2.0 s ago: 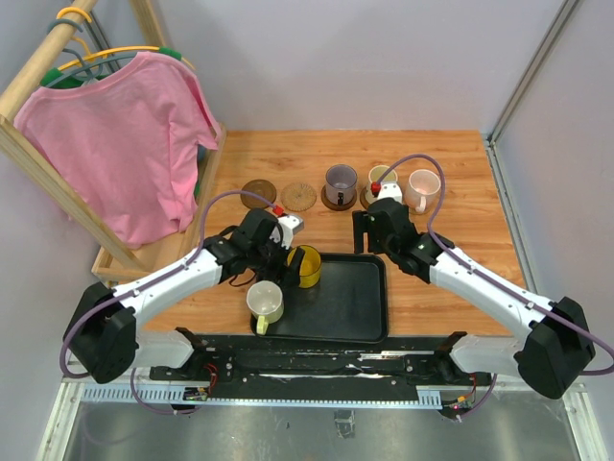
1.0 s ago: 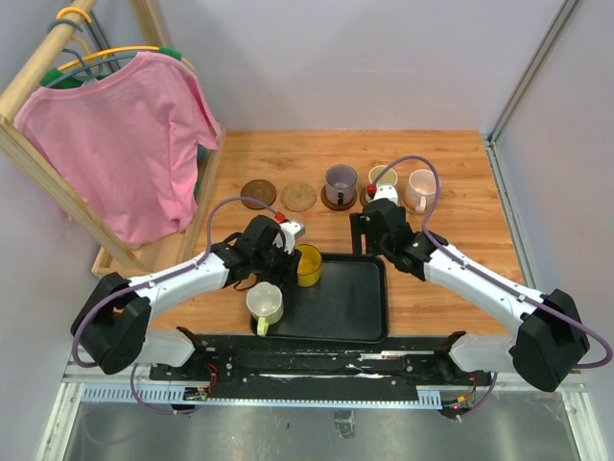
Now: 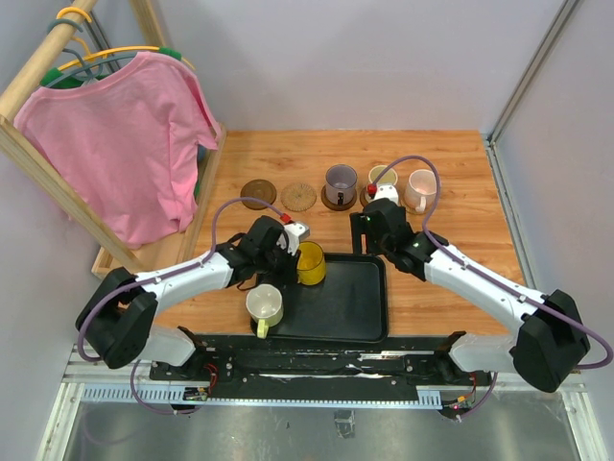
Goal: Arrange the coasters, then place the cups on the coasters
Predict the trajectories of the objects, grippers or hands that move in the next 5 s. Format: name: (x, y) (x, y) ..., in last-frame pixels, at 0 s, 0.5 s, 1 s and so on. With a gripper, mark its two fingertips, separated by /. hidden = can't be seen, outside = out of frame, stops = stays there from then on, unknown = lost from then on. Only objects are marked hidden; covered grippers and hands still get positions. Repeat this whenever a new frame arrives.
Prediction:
yellow glass mug: (309, 263) (304, 220) (294, 196) (293, 176) (296, 179) (296, 182) (296, 184) (297, 186) stops
robot's left gripper: (294, 277)/(297, 279) (293, 242)/(296, 243) (280, 209)/(284, 210) (290, 187)/(294, 188) (290, 196)/(294, 197) (291, 198)/(295, 199) (291, 202)/(294, 202) (292, 201)/(295, 201) (293, 202)/(296, 202) (291, 202)/(297, 202) (284, 201)/(305, 202)

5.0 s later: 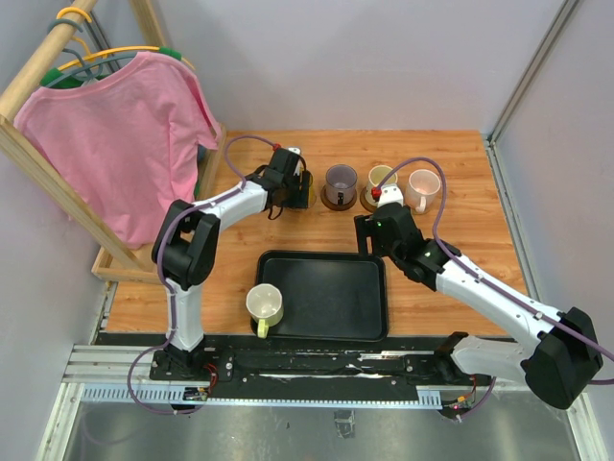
pale green mug: (265, 306) (265, 306) (265, 306) (265, 307) (268, 308) (275, 295) (281, 277) (283, 272) stops
robot's left gripper: (284, 201)/(305, 202) (269, 203)/(297, 205) (245, 246)/(266, 245) (249, 285)/(265, 283) (253, 297)/(263, 296) (265, 280)/(273, 281) (274, 255)/(284, 258) (266, 236)/(294, 245) (259, 255)/(287, 264) (256, 274)/(285, 279) (265, 281)/(289, 286)
robot's right gripper: (360, 239)/(389, 233) (360, 239)/(389, 232) (358, 240)/(387, 233) (354, 243)/(381, 237) (353, 245)/(380, 238) stops

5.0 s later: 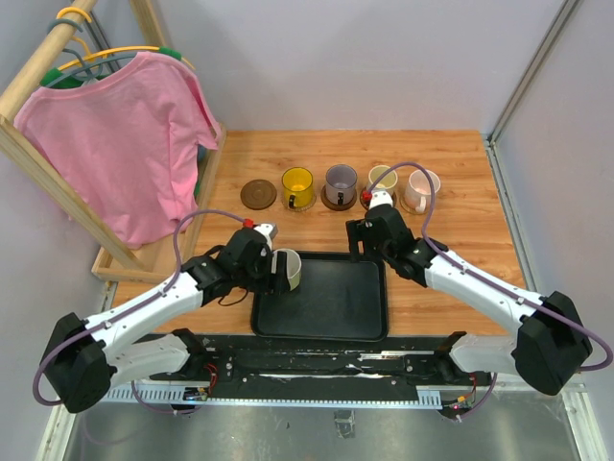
pale green mug: (284, 270) (283, 268) (283, 267) (282, 265) (281, 264) (278, 262) (276, 252) (270, 224) (245, 192) (245, 188) (253, 175)
robot's left gripper: (266, 282)/(289, 287) (273, 285)/(291, 289) (271, 287)/(288, 290) (272, 285)/(285, 288) (275, 287)/(280, 288) (270, 282)/(275, 284) (266, 272)/(272, 273) (262, 246)/(268, 247) (241, 212)/(247, 212) (241, 206)/(247, 207) (250, 192)/(254, 192)

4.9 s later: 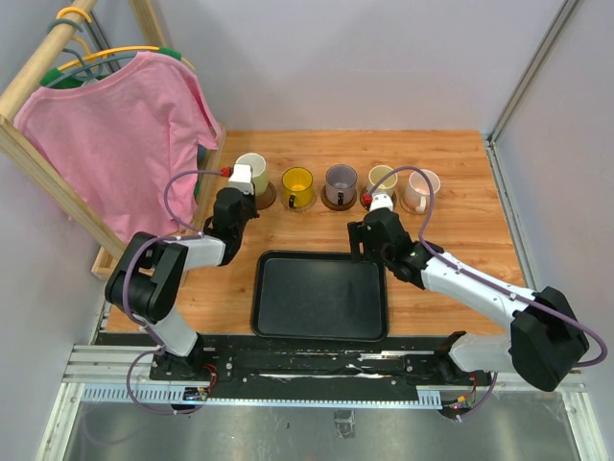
pale green mug: (252, 175) (256, 176) (256, 178) (254, 182) (255, 187) stops
robot's left gripper: (248, 192)/(253, 193) (252, 192)/(257, 192) (253, 193)/(258, 193) (252, 196)/(257, 196) (246, 207)/(256, 206) (243, 211)/(256, 210) (241, 198)/(253, 197) (245, 195)/(249, 195) (243, 195)/(255, 195) (248, 196)/(266, 196) (243, 194)/(272, 193)

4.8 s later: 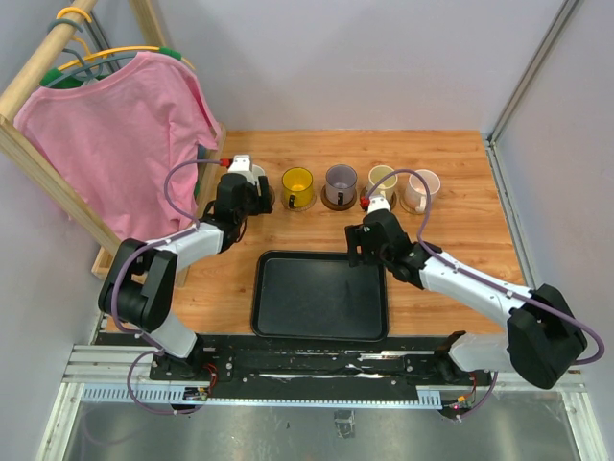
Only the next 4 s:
robot's left gripper: (247, 196)/(271, 195) (235, 191)/(265, 189) (230, 198)/(260, 196) (225, 204)/(255, 201) (222, 207)/(252, 203) (221, 207)/(252, 203) (211, 198)/(244, 191) (200, 209)/(233, 199) (187, 224)/(220, 211)
robot's right gripper: (350, 252)/(375, 245) (354, 247)/(380, 241) (358, 242)/(384, 237) (359, 241)/(386, 237) (359, 241)/(386, 236) (360, 241)/(386, 236) (397, 226)/(428, 228) (446, 228)/(482, 245) (447, 236)/(484, 252)

